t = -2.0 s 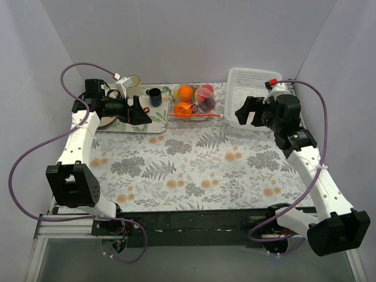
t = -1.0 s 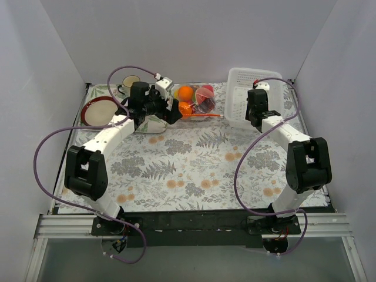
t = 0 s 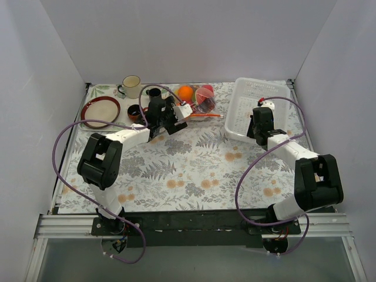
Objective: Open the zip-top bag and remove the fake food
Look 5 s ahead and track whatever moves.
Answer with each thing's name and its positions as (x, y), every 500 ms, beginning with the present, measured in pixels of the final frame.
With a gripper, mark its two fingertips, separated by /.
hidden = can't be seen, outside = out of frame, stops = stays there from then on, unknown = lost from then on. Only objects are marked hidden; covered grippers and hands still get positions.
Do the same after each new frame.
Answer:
clear zip-top bag: (194, 102) (194, 102) (194, 102) (194, 102) (195, 100) (198, 96) (188, 108) (172, 132) (159, 153) (160, 155) (159, 160)
white plastic basket: (258, 111) (258, 112) (258, 112) (256, 118) (254, 134) (253, 139) (251, 145) (243, 147) (231, 149) (222, 156) (222, 157)
toy orange: (183, 110) (183, 110) (183, 110) (183, 110) (183, 103) (188, 98) hidden hidden (153, 138) (153, 140) (150, 148)
toy orange: (185, 93) (185, 93) (185, 93) (185, 93) (185, 91) (189, 88) hidden hidden (145, 145) (146, 147) (143, 154)
dark red toy plum: (198, 108) (198, 108) (198, 108) (198, 108) (198, 105) (202, 100) hidden hidden (166, 146) (166, 150) (164, 154)
red toy tomato: hidden hidden hidden hidden hidden hidden (175, 109) (158, 132) (145, 154) (145, 157) (146, 165)
purple toy eggplant: (207, 105) (207, 105) (207, 105) (207, 104) (208, 102) (210, 98) (192, 116) (175, 141) (164, 162) (165, 165) (167, 169)
yellow toy pear: (179, 94) (179, 94) (179, 94) (179, 94) (179, 94) (181, 92) hidden hidden (135, 151) (139, 153) (135, 162)
robot's left gripper: (170, 106)/(179, 124) (175, 111)/(176, 112) (171, 105)/(179, 123) (174, 102)/(181, 120) (181, 102)/(184, 112) (187, 102)/(187, 103) (181, 85)/(181, 86) (157, 107)/(158, 108) (149, 132)/(150, 133) (148, 133)/(149, 134) (145, 144)/(146, 145)
robot's right gripper: (253, 131)/(253, 131) (252, 132)/(252, 132) (255, 125)/(255, 125) (252, 141)/(252, 141) (247, 158)/(247, 158) (244, 163)/(244, 163) (240, 164)/(240, 164) (231, 145)/(231, 145) (204, 171)/(204, 171) (207, 182)/(207, 182) (195, 166)/(213, 156)

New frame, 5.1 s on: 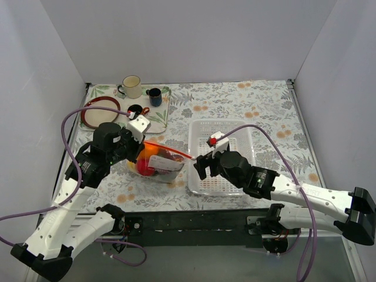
clear zip-top bag: (159, 161) (161, 160) (162, 161) (164, 163) (163, 164) (162, 166) (160, 168) (159, 169) (155, 170) stops
toy orange: (149, 150) (150, 150) (151, 152) (152, 154) (152, 155) (150, 157) (147, 159) (147, 160) (145, 164) (145, 166) (145, 168)
toy orange: (142, 155) (144, 155) (145, 157) (146, 159) (146, 159) (143, 159) (140, 157) (138, 159) (135, 164) (133, 168) (135, 173)
red toy tomato: (146, 167) (149, 166) (152, 169) (154, 171) (154, 172) (152, 172) (149, 173) (148, 174) (147, 177) (147, 180) (150, 184)
purple toy eggplant: (167, 169) (170, 167) (172, 169) (173, 170) (172, 170) (171, 173) (169, 176) stops
yellow toy pear: (135, 164) (137, 165) (140, 168) (143, 169) (144, 170) hidden hidden hidden hidden hidden hidden
robot's left gripper: (144, 144)/(146, 145) (145, 145)/(146, 145) (147, 146)/(148, 147) (146, 151)/(147, 152) (146, 151)/(147, 152) (147, 141)/(161, 155) (164, 142)/(170, 162) (165, 150)/(166, 166) (165, 156)/(165, 158) stops
robot's right gripper: (194, 164)/(211, 154) (194, 173)/(206, 158) (189, 165)/(202, 148) (188, 161)/(196, 146) (186, 156)/(187, 154) (179, 155)/(179, 153) (174, 157)/(174, 156) (171, 157)/(172, 156) (169, 159)/(170, 153) (176, 163)/(182, 142) (174, 163)/(176, 152)

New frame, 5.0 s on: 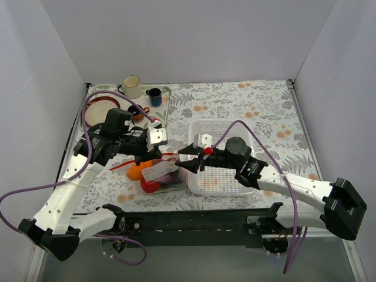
clear zip-top bag: (154, 173) (154, 173) (154, 172) (154, 172) (154, 172) (155, 169) (157, 164) (161, 161) (162, 157) (158, 155) (158, 160)
toy orange: (145, 168) (144, 168) (142, 168) (141, 167) (141, 167) (143, 164) (147, 161) (150, 157) (150, 150) (147, 154) (149, 158)
toy orange: (135, 173) (135, 174) (134, 173) (134, 173) (133, 172) (135, 170) (137, 166) (142, 162) (142, 154) (142, 159) (144, 162)
dark red toy plum: hidden hidden hidden hidden hidden hidden (162, 156) (165, 153) (167, 149) (169, 153) hidden
red toy tomato: (150, 184) (151, 184) (149, 184) (149, 184) (148, 184) (150, 181) (153, 176) (156, 172) (154, 165) (155, 165) (156, 168)
purple toy eggplant: (168, 177) (168, 177) (168, 178) (167, 178) (167, 179) (168, 175) (171, 169) (173, 166) (172, 164) (169, 165) hidden
yellow toy pear: hidden hidden hidden hidden hidden hidden hidden (149, 174) (145, 167) (140, 165) (141, 166)
robot's left gripper: (162, 155)/(163, 157) (163, 156)/(163, 157) (168, 143)/(171, 164) (176, 147)/(177, 159) (175, 151)/(176, 157) (175, 152)/(175, 154) (154, 148)/(155, 150) (129, 156)/(130, 157) (125, 135)/(126, 136) (136, 155)/(137, 156) (138, 159)/(139, 160)
robot's right gripper: (174, 163)/(176, 152) (174, 157)/(175, 154) (173, 155)/(173, 155) (172, 156)/(172, 156) (172, 156)/(172, 156) (172, 156)/(172, 156) (181, 146)/(181, 146) (185, 140)/(185, 140) (189, 144)/(189, 144) (179, 161)/(184, 147) (154, 157)/(155, 152)

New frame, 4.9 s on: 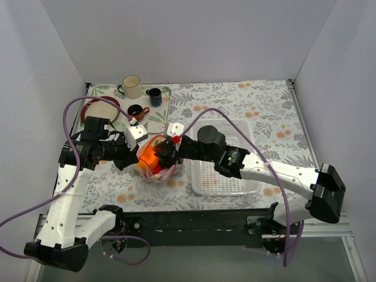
clear zip-top bag: (158, 159) (159, 165) (164, 173) (164, 173) (166, 173) (167, 173) (167, 173) (167, 173) (166, 173) stops
toy orange: (149, 156) (153, 165) (169, 187) (178, 191) (182, 185) hidden hidden (233, 160) stops
toy orange: (143, 161) (147, 166) (153, 166) (152, 173) stops
red toy tomato: (156, 168) hidden (159, 179) (164, 183) (166, 182) stops
toy watermelon slice: (160, 146) hidden (170, 157) (169, 159) (168, 160) (168, 160) (167, 160) (167, 160) (167, 159) (164, 156) (163, 157)
yellow toy pear: (141, 166) hidden (143, 172) (142, 174) (142, 175) stops
pink-red toy peach: hidden hidden (170, 152) (167, 151) (166, 150) (166, 150) (166, 150) (166, 150) (163, 150) (159, 149) (158, 149)
robot's left gripper: (138, 159)/(139, 160) (138, 152)/(146, 168) (143, 145)/(152, 154) (146, 155)/(151, 160) (149, 160)/(149, 161) (149, 160)/(150, 161) (148, 160)/(149, 161) (148, 160)/(149, 161) (148, 161)/(149, 162) stops
robot's right gripper: (154, 154)/(156, 147) (158, 177)/(163, 157) (170, 193)/(176, 173) (171, 195)/(175, 176) (174, 190)/(179, 171) (205, 144)/(221, 132) (204, 148)/(221, 135) (183, 180)/(184, 177) (178, 178)/(189, 161) (173, 165)/(179, 156) (174, 176)/(180, 163)

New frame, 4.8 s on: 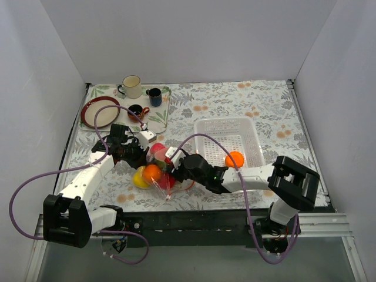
clear zip-top bag: (164, 170) (164, 170) (164, 170) (164, 170) (163, 170) (162, 169) (169, 171) (179, 173) (182, 167) (184, 163) (189, 162)
toy orange: (152, 173) (152, 173) (152, 172) (152, 172) (151, 172) (151, 172) (159, 172) (170, 179) (175, 175) (179, 171) (180, 171)
dark red toy plum: hidden (194, 160) hidden hidden (212, 158) (211, 159) (212, 158) hidden hidden hidden hidden
red toy tomato: (166, 180) (167, 179) (167, 179) (167, 179) (166, 179) (165, 179) (177, 172) (194, 163) (200, 156) (204, 149) (213, 147)
toy watermelon slice: (163, 157) (164, 158) (164, 158) (164, 157) (163, 156) (163, 155) (172, 158) (179, 162) (179, 158) (180, 155) (182, 154)
yellow toy pear: (140, 177) (140, 176) (140, 176) (140, 175) (140, 175) (139, 175) (153, 184) (176, 195) (179, 189) (182, 185) (182, 186)
pink-red toy peach: (158, 150) (158, 149) (158, 148) (159, 148) (159, 148) (160, 148) hidden hidden hidden (170, 159) (174, 158)
robot's left gripper: (146, 163)/(147, 163) (146, 161)/(146, 162) (146, 161)/(146, 161) (146, 160)/(147, 161) (146, 160)/(146, 160) (145, 160)/(146, 160) (146, 162)/(146, 163) (143, 163)/(144, 163) (147, 158)/(147, 159) (155, 158)/(156, 158) (167, 164)/(168, 165)
robot's right gripper: (171, 170)/(177, 159) (193, 163)/(202, 152) (211, 159)/(229, 149) (186, 172)/(188, 170) (166, 189)/(174, 170) (160, 189)/(167, 172) (171, 176)/(178, 162) (192, 170)/(202, 159) (205, 154)/(227, 149) (200, 155)/(221, 148) (206, 156)/(220, 151)

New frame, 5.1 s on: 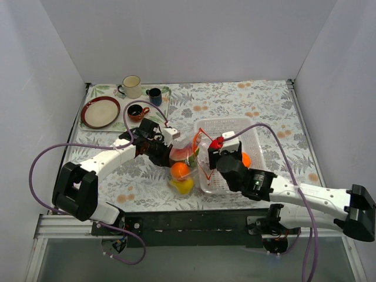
toy orange: (241, 161) hidden (246, 160) (246, 160) (246, 160) hidden (245, 163) (243, 153) (232, 139) stops
red toy tomato: (216, 146) hidden (229, 160) (228, 161) hidden (227, 162) (227, 161) hidden (227, 161) (227, 161) hidden
toy watermelon slice: (182, 154) (182, 153) (182, 153) (182, 154) (184, 156) (197, 151) (238, 143) (250, 158) (242, 157) (242, 156) hidden
purple toy eggplant: hidden hidden hidden hidden hidden (188, 157) (190, 160) (190, 160) (188, 160) (187, 161) (196, 150)
robot's right gripper: (211, 152)/(228, 148) (219, 152)/(240, 148) (196, 156)/(212, 146) (180, 163)/(195, 150) (181, 160)/(184, 157) (202, 153)/(206, 149) (236, 145)/(251, 144) (202, 152)/(208, 148) (187, 165)/(200, 152) (189, 166)/(193, 161) (200, 156)/(202, 154)

